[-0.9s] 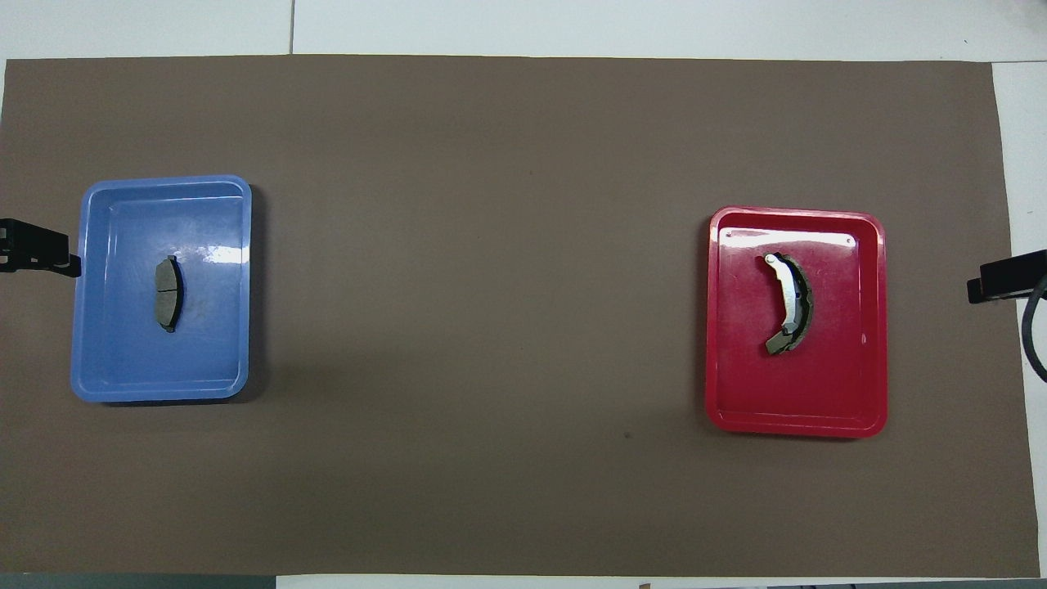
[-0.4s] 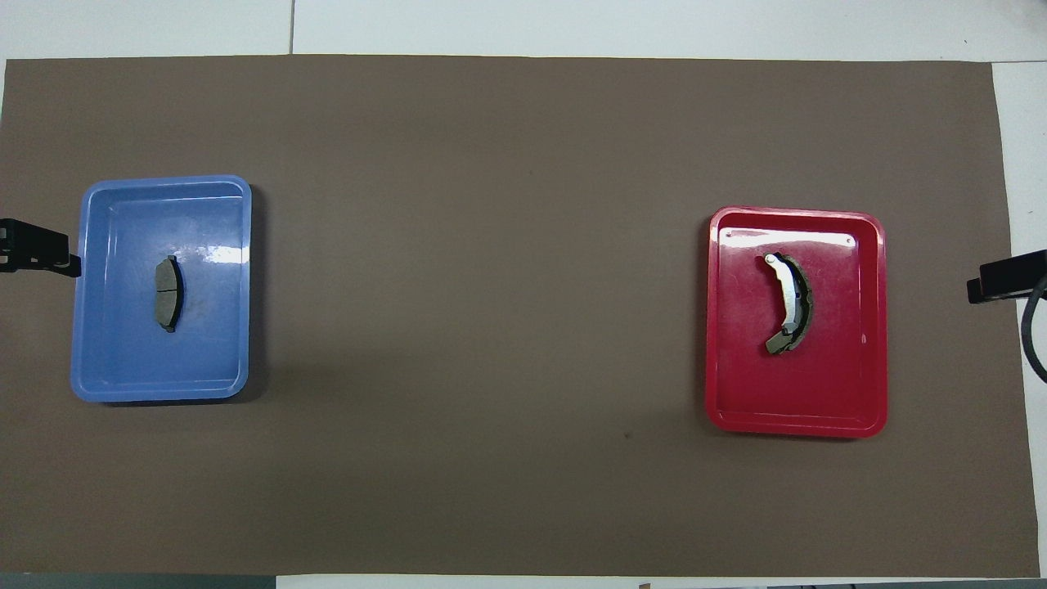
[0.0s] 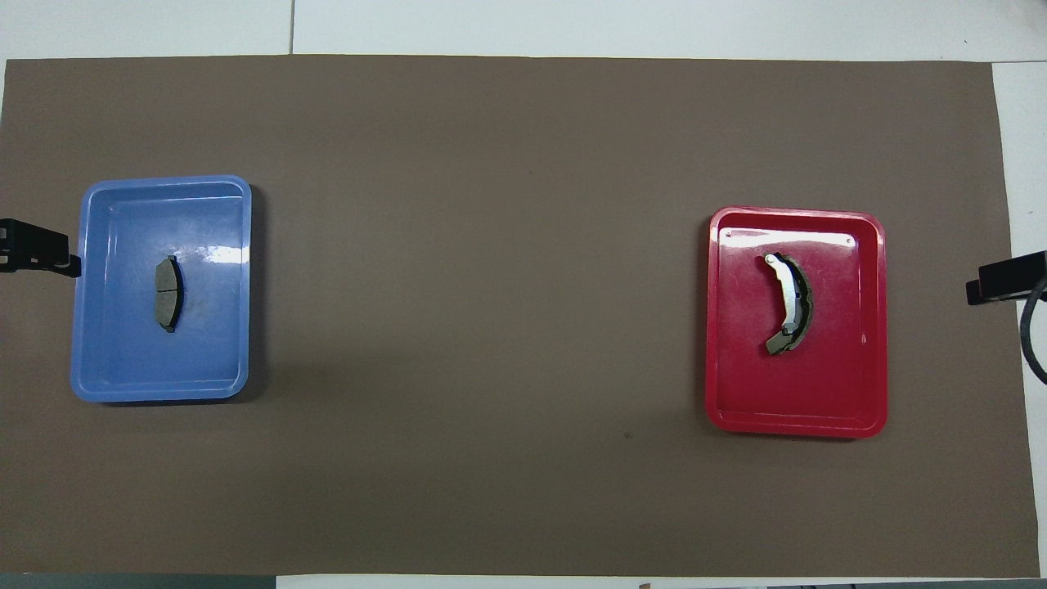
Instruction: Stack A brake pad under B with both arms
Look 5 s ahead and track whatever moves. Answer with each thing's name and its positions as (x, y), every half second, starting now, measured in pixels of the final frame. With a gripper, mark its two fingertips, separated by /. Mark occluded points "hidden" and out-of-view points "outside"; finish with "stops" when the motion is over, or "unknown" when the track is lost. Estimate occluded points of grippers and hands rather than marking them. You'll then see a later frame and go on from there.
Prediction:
small dark brake pad: (168, 293) (168, 293) (168, 293) (168, 293) (168, 293) (168, 293) (168, 293) (163, 281) (257, 274) (402, 292) (469, 304)
curved brake shoe: (790, 303) (790, 303) (790, 303) (790, 303) (790, 303) (790, 303) (800, 284) (809, 259) stops
robot's left gripper: (67, 265)/outside (73, 269)/outside (116, 268)/(41, 276) (172, 289)/(109, 291) (178, 285)/(123, 287) (186, 292)/(135, 293) (178, 292)/(154, 292) (169, 282)/(145, 283) (262, 265)/(236, 266) (414, 285)/(390, 287) (473, 297)/(450, 299)
robot's right gripper: outside/(977, 292) (953, 270)/(872, 275) (834, 273)/(771, 277) (825, 287)/(766, 287) (815, 294)/(767, 295) (812, 298)/(780, 298) (813, 287)/(786, 288) (832, 251)/(802, 253) stops

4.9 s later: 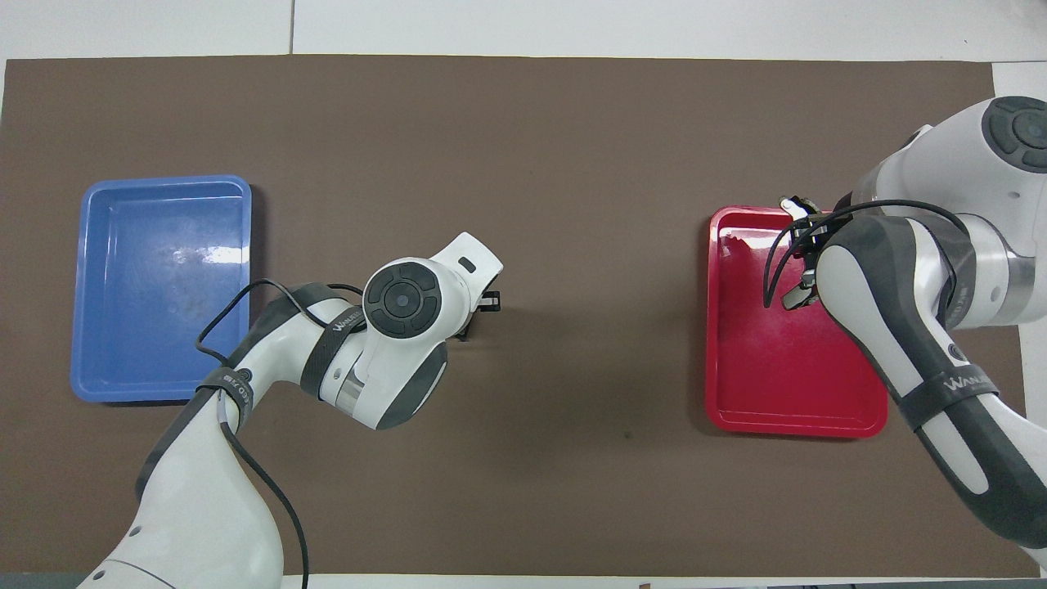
curved brake shoe: (808, 254) (803, 253) (755, 242) (627, 248) hidden hidden hidden hidden hidden hidden (479, 303)
robot's left gripper: (469, 299)/(446, 301) (487, 297)/(464, 298) (493, 288)/(441, 291) (361, 249)/(297, 254) (161, 242)/(86, 251) (43, 245)/outside (9, 254)/outside (15, 253)/outside (54, 249)/outside (107, 252)/(18, 251) (116, 259)/(28, 257)
robot's right gripper: (828, 248)/(798, 250) (824, 248)/(794, 250) (792, 241)/(763, 243) (650, 240)/(620, 241) (507, 277)/(479, 277) (505, 287)/(479, 288) (508, 290)/(483, 291) (505, 298)/(479, 298) (506, 298)/(480, 299) (509, 294)/(465, 296) (566, 250)/(502, 248)

